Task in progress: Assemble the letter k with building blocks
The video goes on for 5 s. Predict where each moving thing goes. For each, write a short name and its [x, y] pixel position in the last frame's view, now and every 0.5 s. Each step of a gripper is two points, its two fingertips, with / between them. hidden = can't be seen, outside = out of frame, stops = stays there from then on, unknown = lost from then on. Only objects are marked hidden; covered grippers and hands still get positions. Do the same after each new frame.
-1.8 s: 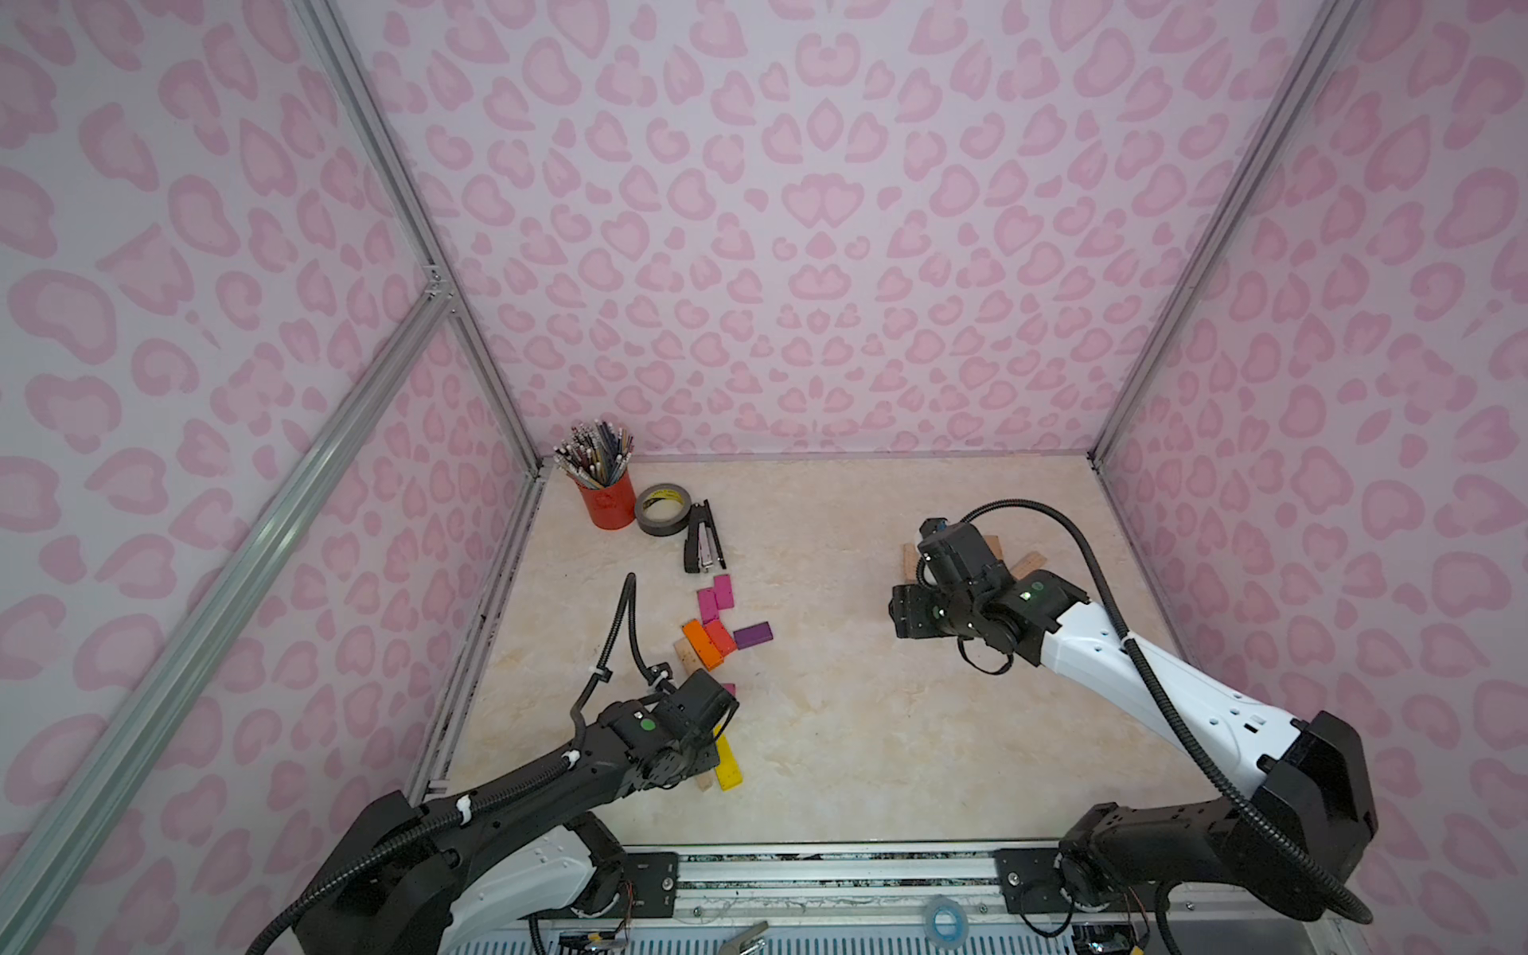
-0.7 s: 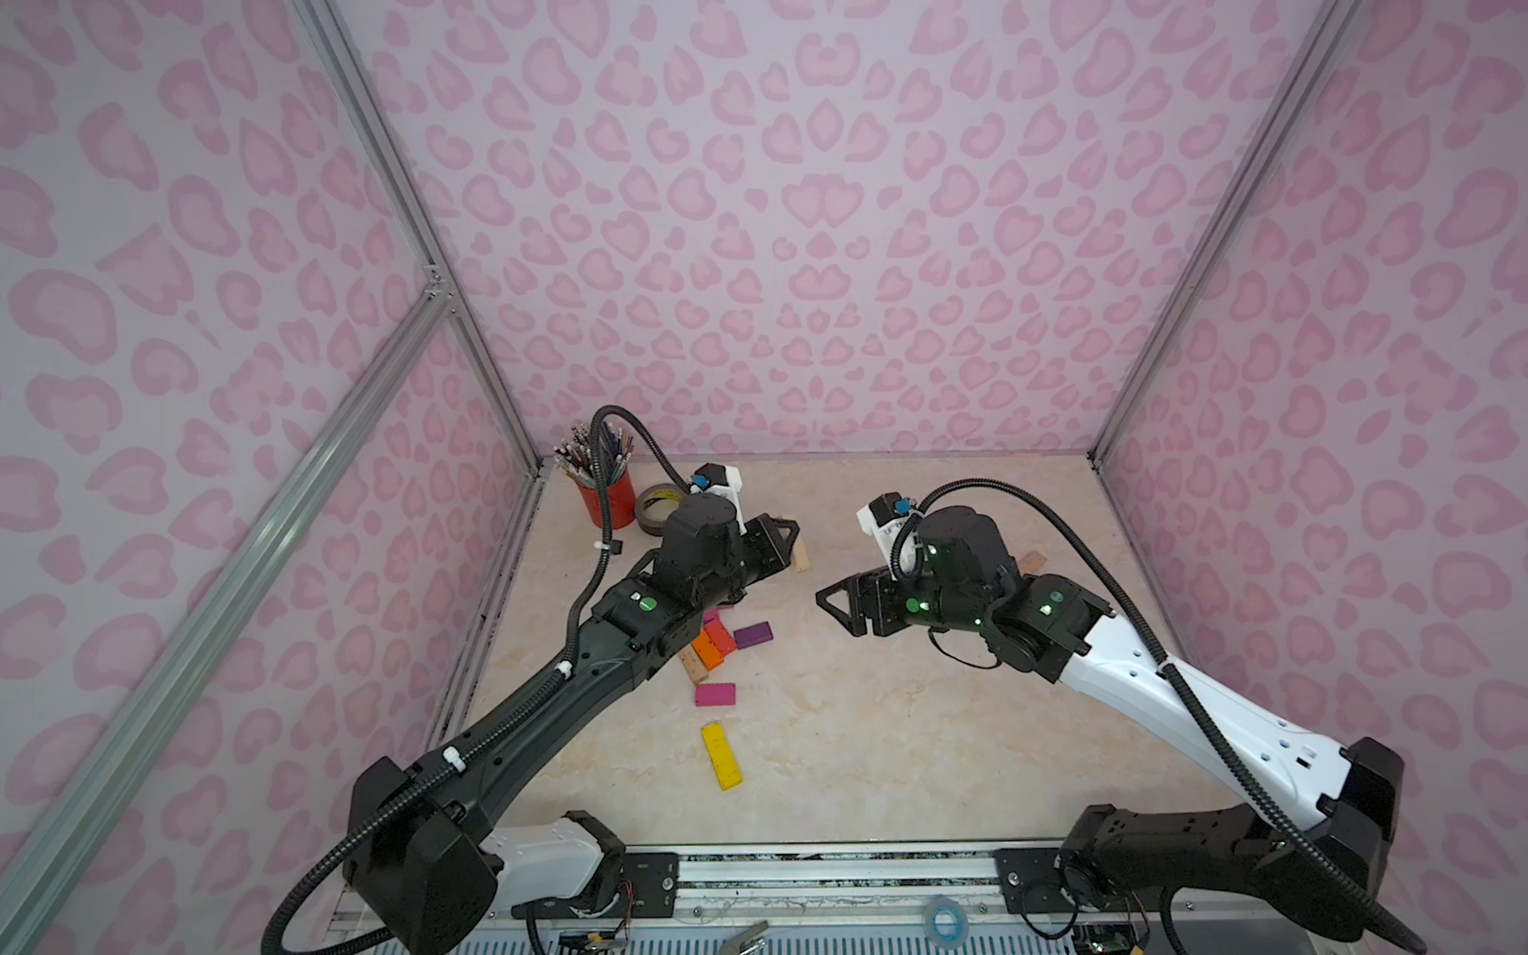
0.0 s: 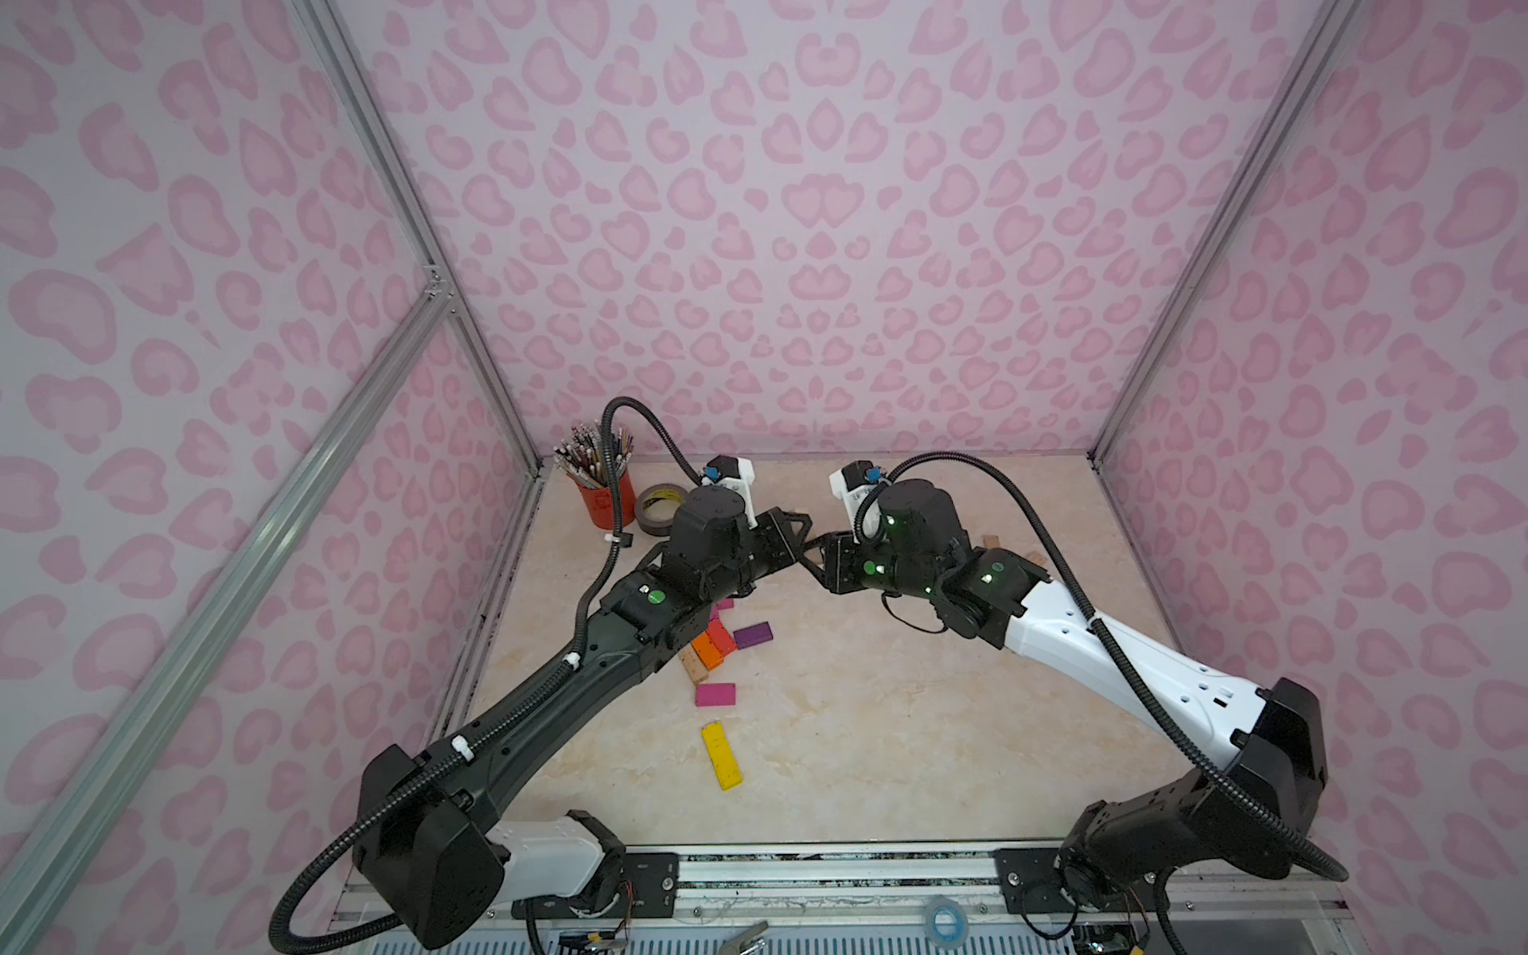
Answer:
plain wooden block: [805, 547] hidden hidden hidden hidden [914, 614] [914, 612] [913, 607] stops
robot's left gripper: [802, 524]/[810, 521] [772, 515]/[799, 507] [749, 569]/[786, 593] [751, 581]/[798, 632] stops
robot's right gripper: [796, 551]/[810, 549] [848, 550]/[859, 550] [923, 612]/[936, 612] [913, 622]/[925, 622] [900, 618]/[923, 620] [905, 600]/[926, 602] [907, 600]/[921, 601] [907, 593]/[919, 595] stops

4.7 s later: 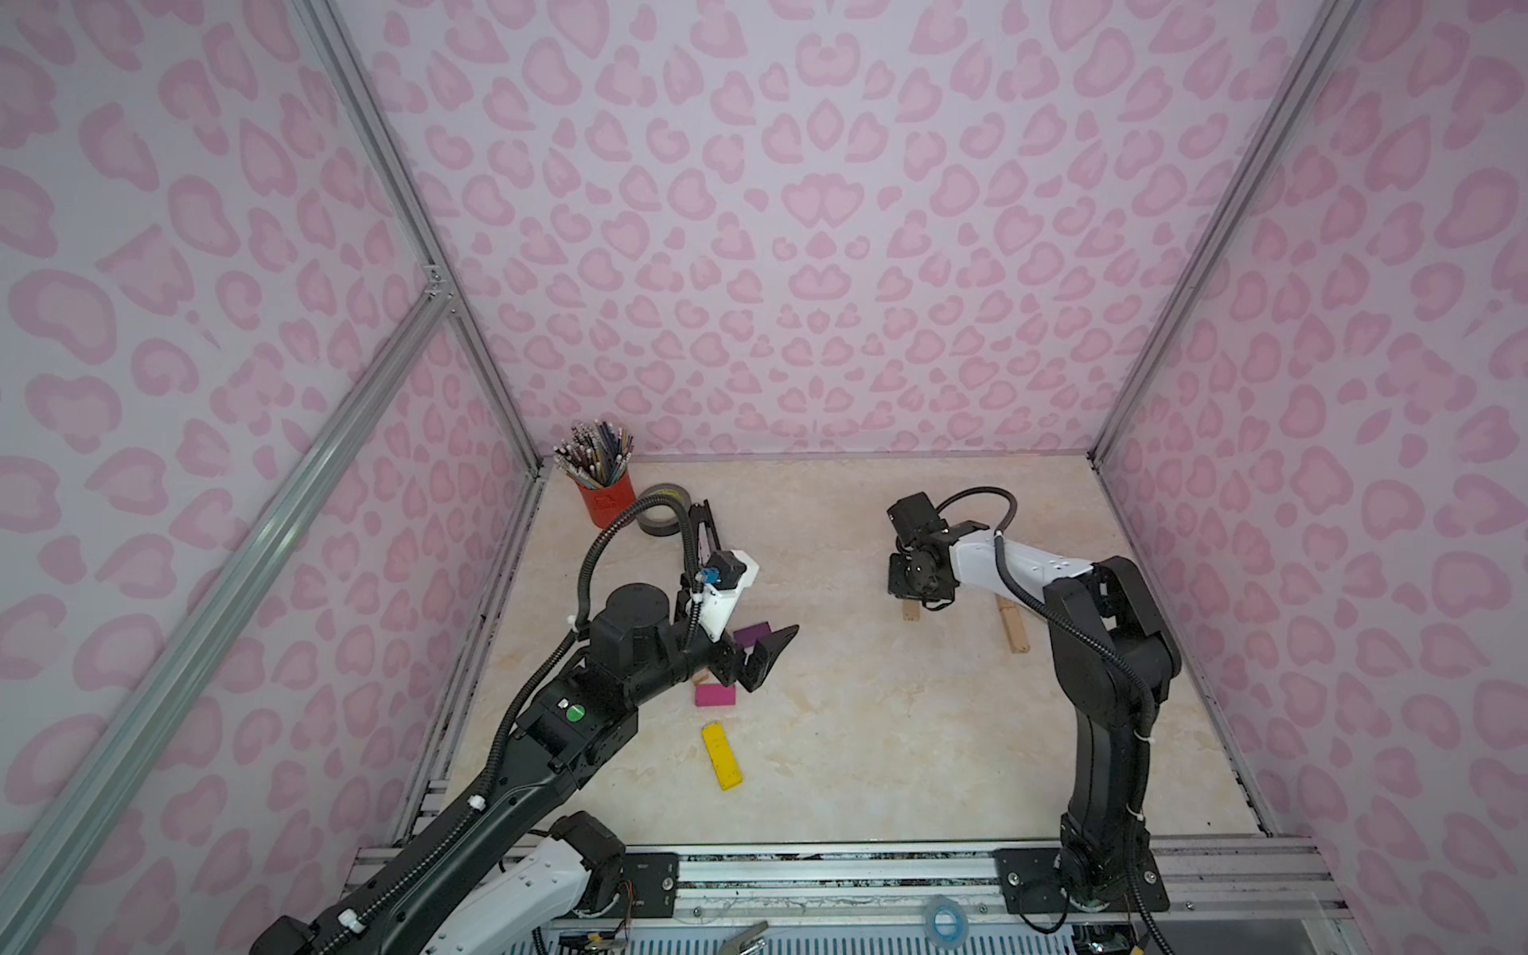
robot's left gripper: [745, 578]/[796, 628] [746, 578]/[796, 628] [746, 578]/[796, 628] [746, 578]/[796, 628] [678, 576]/[736, 582] [641, 665]/[671, 646] [671, 675]/[709, 661] [671, 683]/[707, 673] [663, 678]/[703, 666] [665, 668]/[683, 662] [688, 639]/[703, 635]
robot's right gripper: [903, 587]/[916, 588] [904, 588]/[919, 589] [903, 587]/[918, 588] [903, 586]/[920, 588] [897, 559]/[926, 564] [853, 585]/[911, 589] [843, 604]/[901, 607] [846, 606]/[904, 608] [850, 606]/[908, 609] [850, 605]/[908, 607] [865, 593]/[924, 598]

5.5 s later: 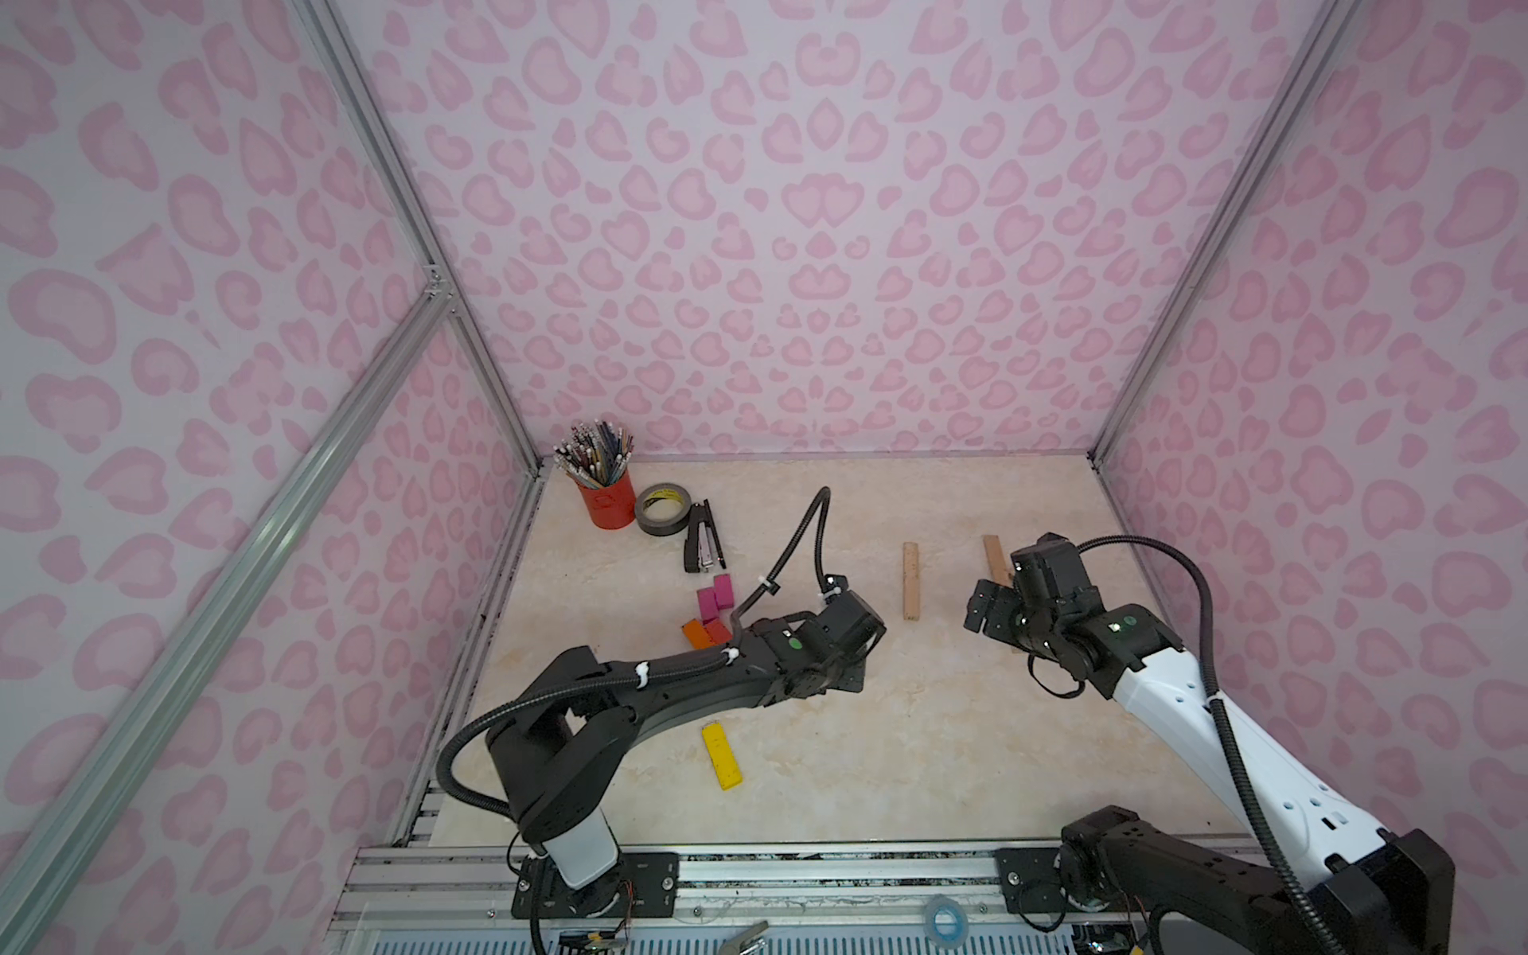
robot's left gripper: [834, 657]/[849, 659] [885, 656]/[900, 659] [887, 659]/[913, 664] [808, 616]/[846, 617] [738, 611]/[791, 632] [738, 617]/[788, 657] stops
robot's right gripper: [971, 604]/[1032, 626] [1000, 623]/[1062, 649] [993, 625]/[1055, 650] [949, 638]/[999, 655] [895, 640]/[939, 650] [890, 645]/[918, 651] [893, 650]/[908, 653] [909, 645]/[923, 648] stops

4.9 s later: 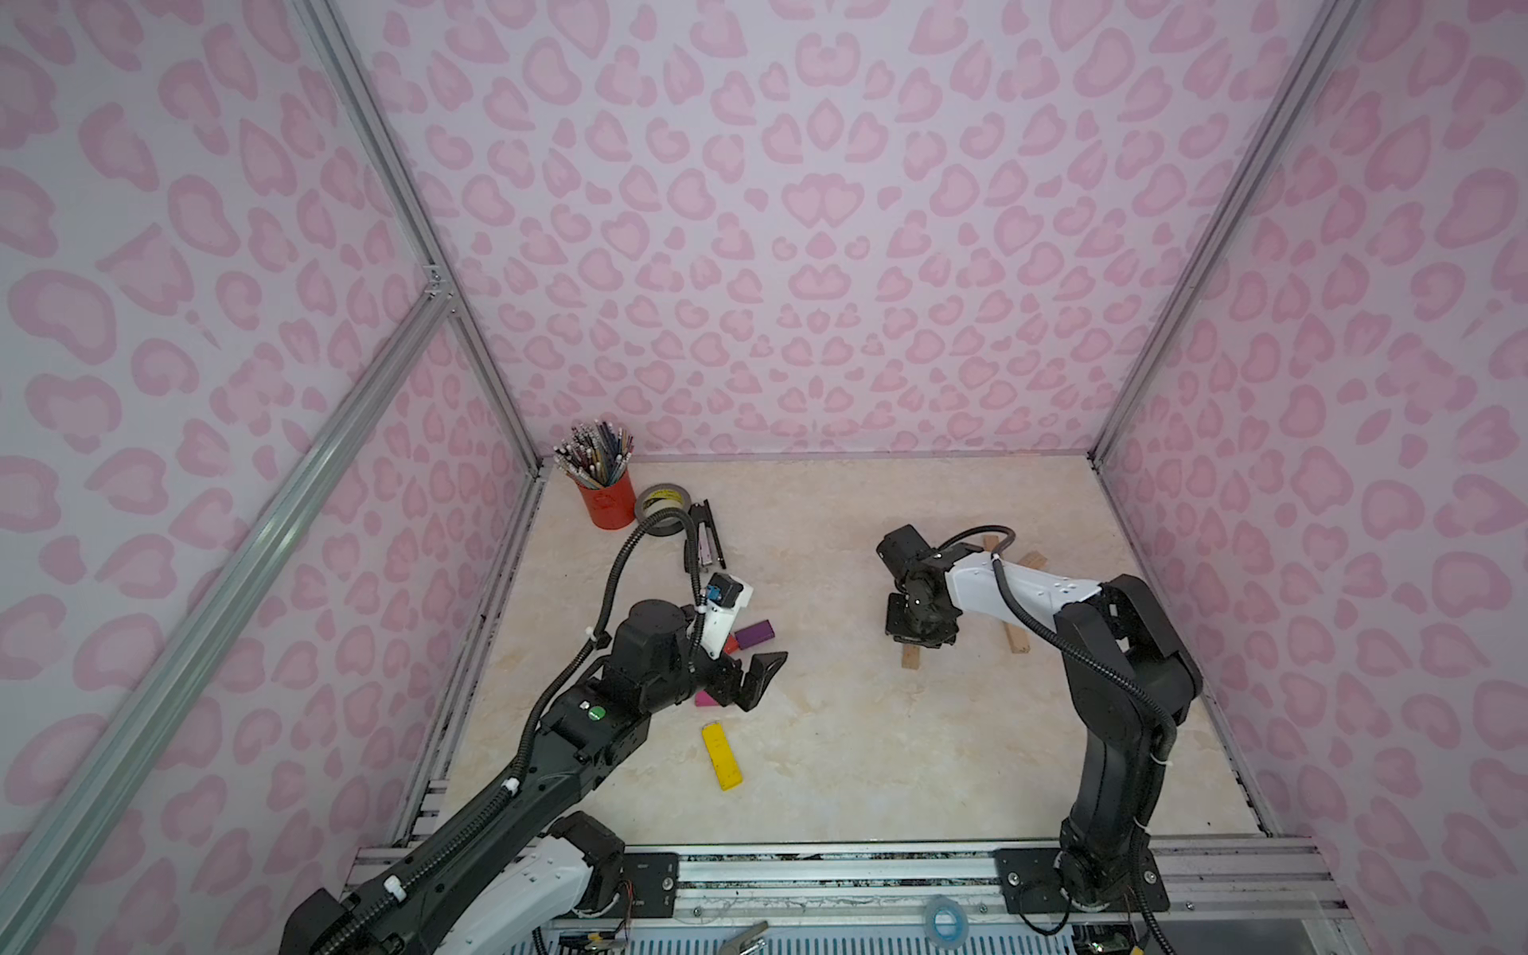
robot's left gripper: [735, 618]/[784, 656] [735, 618]/[785, 655] [735, 619]/[785, 655] [734, 619]/[784, 655] [734, 619]/[784, 655] [733, 619]/[783, 654] [733, 620]/[782, 654] [732, 620]/[782, 654] [713, 613]/[767, 636] [661, 628]/[689, 614] [684, 645]/[716, 634]
robot's right gripper: [903, 637]/[918, 639] [899, 631]/[918, 634] [899, 628]/[921, 632] [900, 638]/[918, 641] [902, 637]/[918, 639] [903, 634]/[918, 636] [902, 633]/[919, 636] [902, 633]/[918, 636] [897, 604]/[928, 610] [895, 579]/[952, 588] [887, 593]/[944, 600]

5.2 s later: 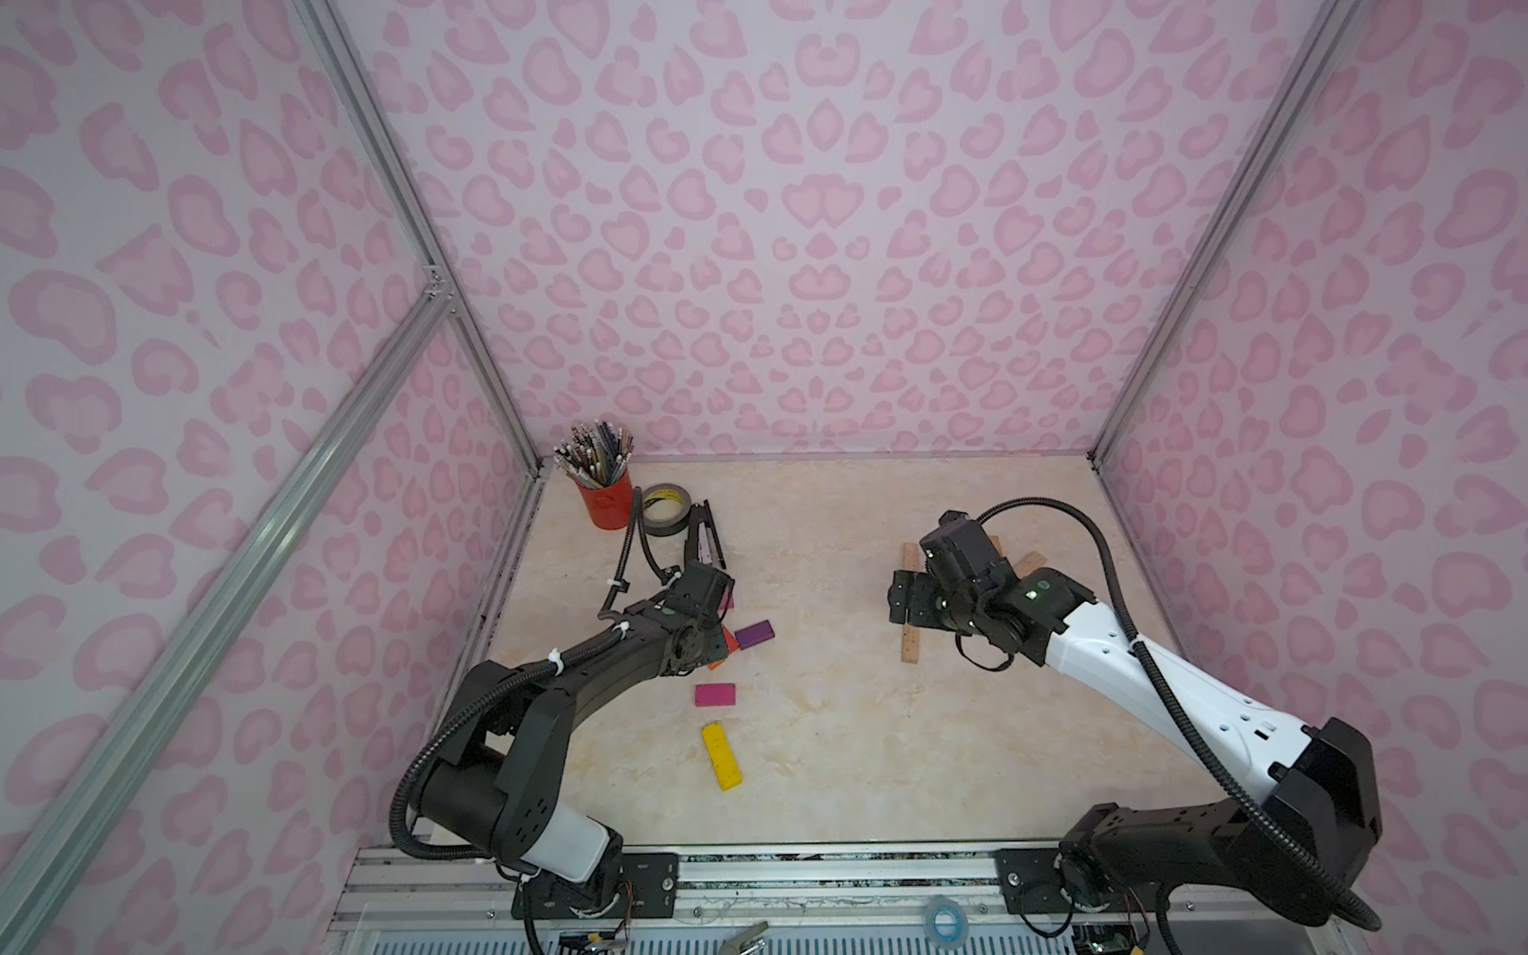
orange block: [707, 642] hidden hidden hidden hidden hidden hidden [981, 692] stops
robot's left gripper: [681, 652]/[713, 642] [683, 652]/[717, 644] [694, 653]/[707, 650] [746, 606]/[764, 605] [933, 656]/[949, 669] [968, 677]/[981, 692] [966, 675]/[990, 701] [886, 600]/[916, 615] [761, 587]/[799, 610] [787, 627]/[813, 689] [789, 634]/[814, 697]
robot's right gripper: [890, 595]/[947, 601] [895, 596]/[953, 602] [897, 594]/[956, 601] [945, 580]/[1007, 598] [1076, 615]/[1133, 657] [1111, 650]/[1169, 701] [1113, 654]/[1174, 708] [1056, 652]/[1105, 692] [1004, 687]/[1045, 721] [975, 682]/[1005, 712] [976, 691]/[992, 707]

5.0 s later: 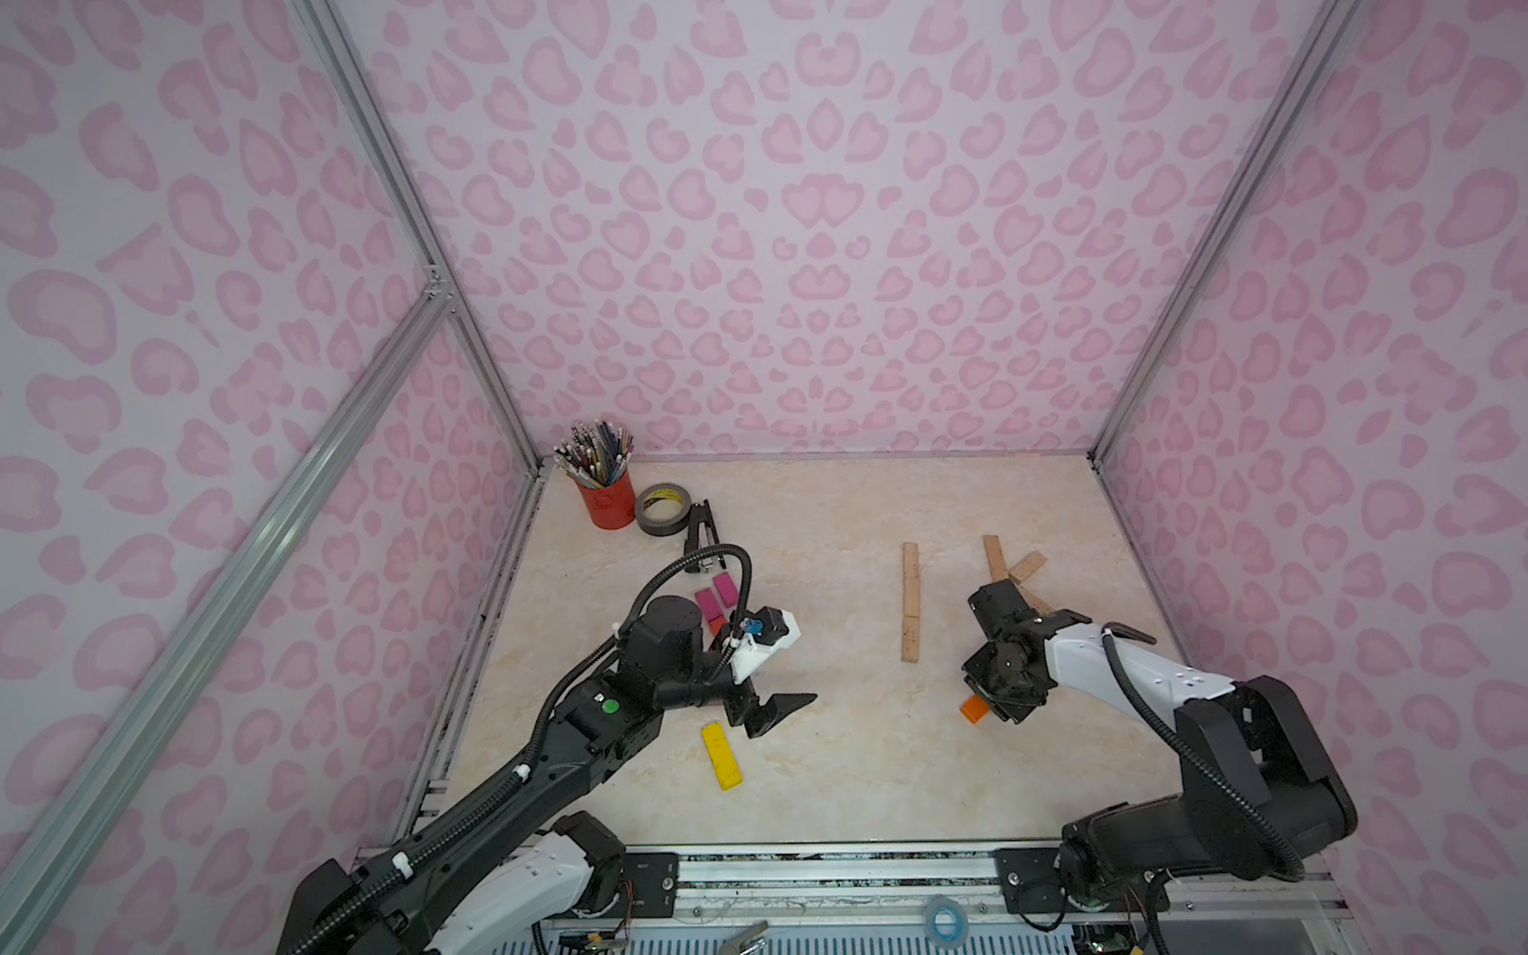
orange block: [986, 700] [969, 649] [961, 607] [955, 590] [950, 592] [948, 590] [946, 583] [943, 583] [943, 583] [943, 583] hidden
robot's left gripper: [789, 634]/[814, 697] [789, 637]/[813, 699] [789, 637]/[813, 700] [788, 636]/[812, 698] [787, 637]/[811, 698] [785, 639]/[809, 700] [784, 638]/[809, 699] [784, 638]/[809, 699] [782, 637]/[808, 697] [707, 598]/[755, 603] [692, 684]/[732, 670]
robot's right gripper: [976, 691]/[992, 707] [964, 638]/[976, 653] [955, 589]/[964, 604] [945, 584]/[955, 598] [942, 583]/[954, 600] [943, 581]/[953, 596] [940, 576]/[950, 591] [939, 573]/[950, 591] [939, 571]/[952, 591] [946, 523]/[984, 558] [888, 595]/[940, 595]

